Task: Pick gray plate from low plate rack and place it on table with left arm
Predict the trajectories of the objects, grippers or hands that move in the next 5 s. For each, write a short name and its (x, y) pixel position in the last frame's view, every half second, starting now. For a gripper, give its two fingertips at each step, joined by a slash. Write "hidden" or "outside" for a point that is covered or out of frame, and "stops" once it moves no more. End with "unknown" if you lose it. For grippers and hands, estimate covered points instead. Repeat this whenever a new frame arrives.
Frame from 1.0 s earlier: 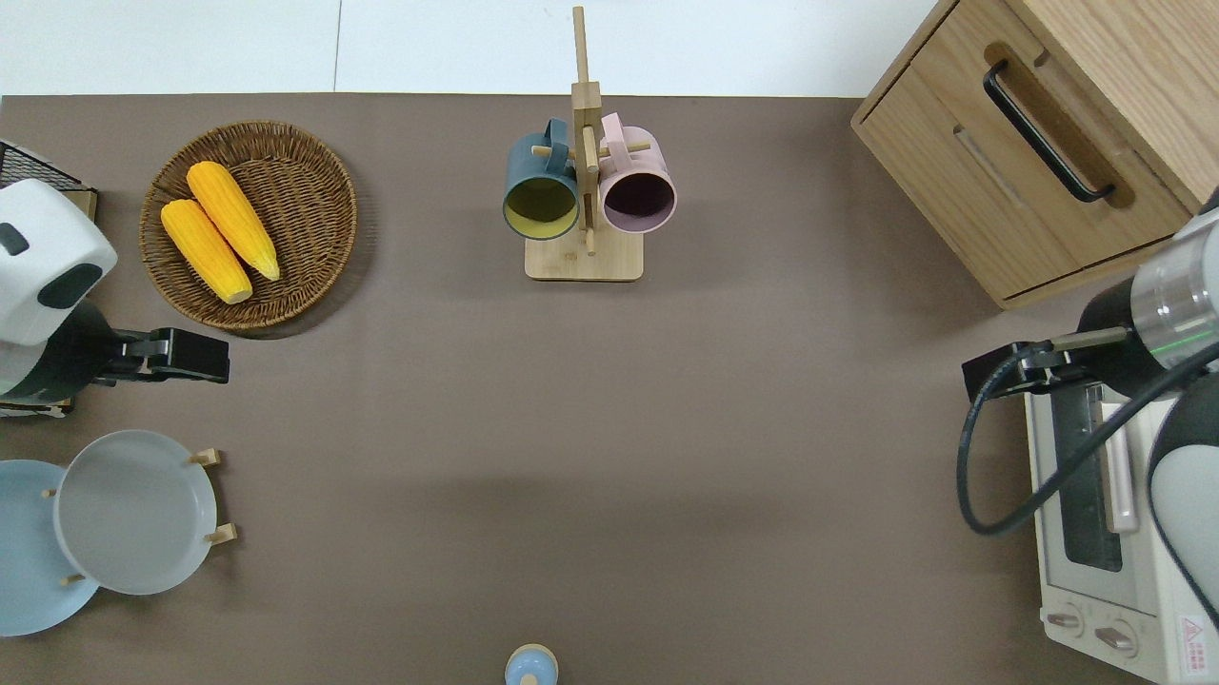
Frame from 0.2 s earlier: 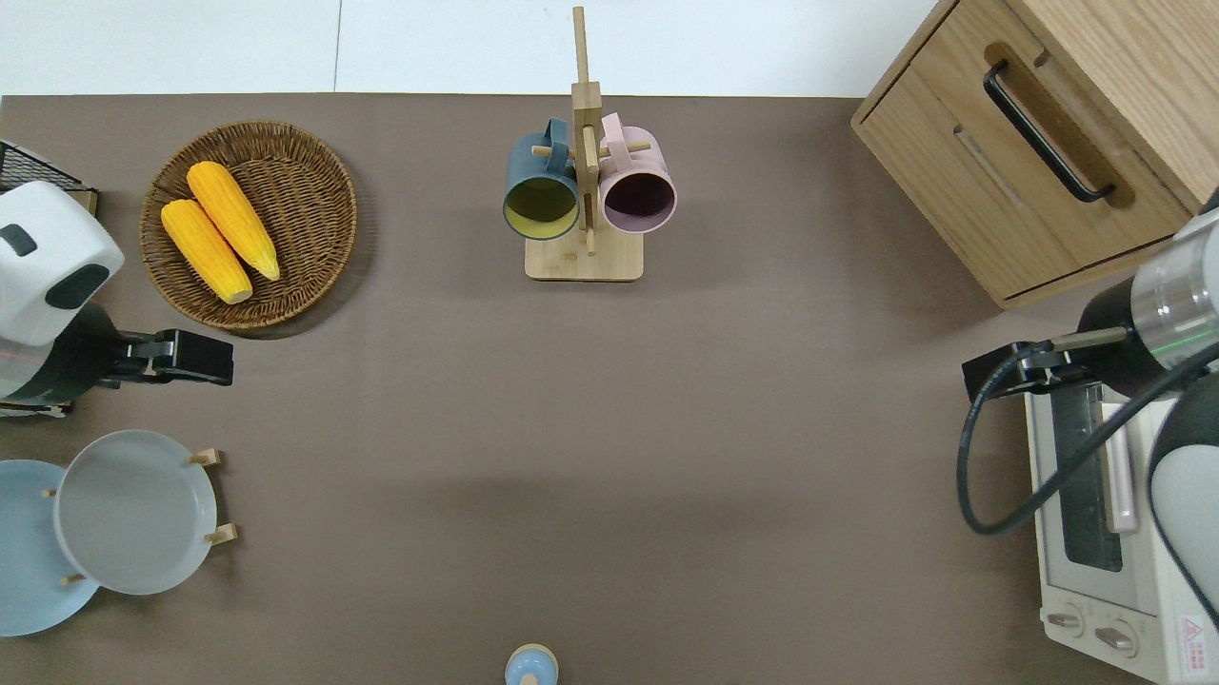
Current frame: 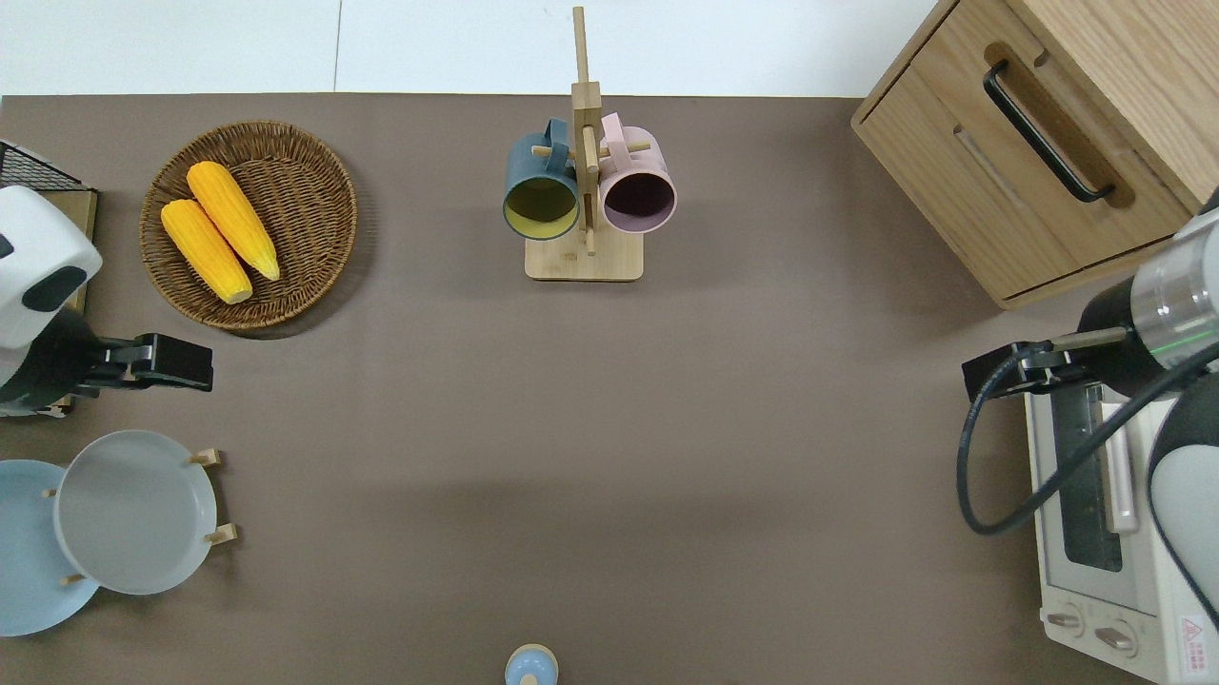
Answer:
gray plate: (135, 512) (135, 512) (135, 512) (135, 512) (135, 512) (134, 512) (133, 512) (116, 514) (77, 521) (25, 534) (81, 510)
left gripper: (211, 356)/(211, 382) (99, 410)/(98, 434) (80, 459)/(79, 480) (117, 479)/(117, 496) (118, 492)/(118, 509) (107, 500)/(107, 517) (102, 503)/(102, 519) (84, 506)/(84, 520) (63, 508)/(63, 523) outside (86, 487)/(88, 504)

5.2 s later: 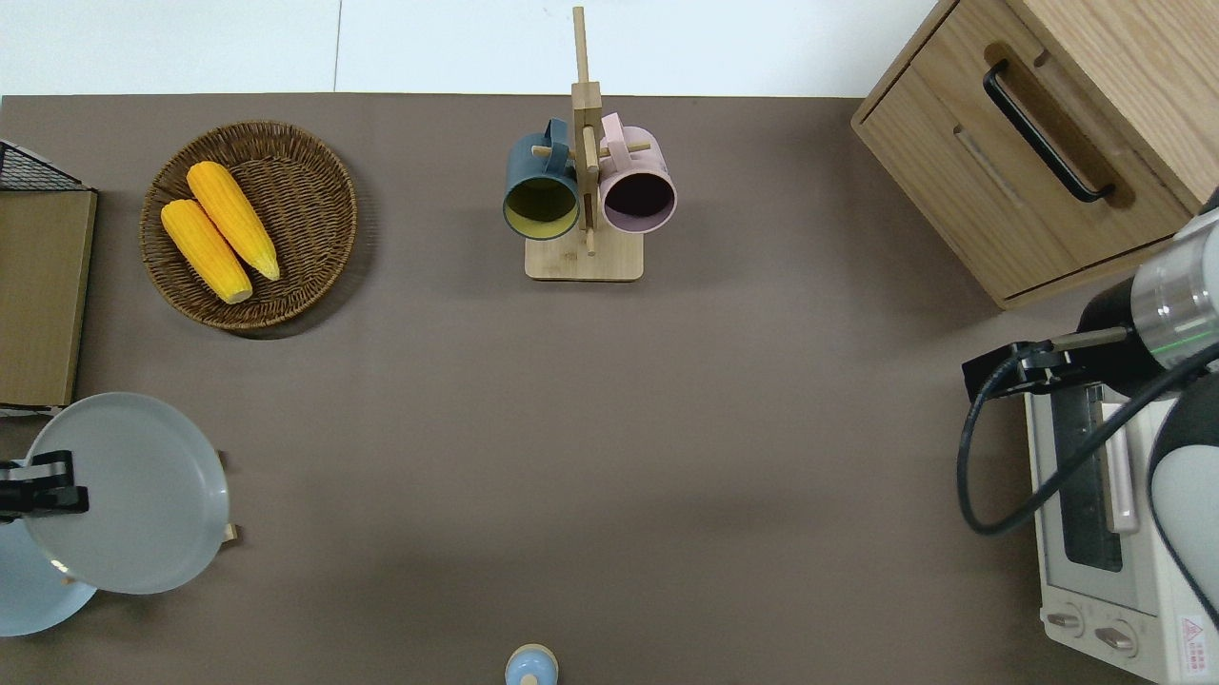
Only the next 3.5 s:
gray plate: (126, 493) (248, 483) (312, 475) (346, 470) (361, 469) (376, 468) stops
left gripper: (86, 487)/(88, 504) (214, 472)/(215, 490) (287, 457)/(284, 476) (330, 448)/(326, 466) (354, 447)/(349, 463) (377, 445)/(372, 461) (363, 424)/(357, 443) (346, 401)/(340, 424)

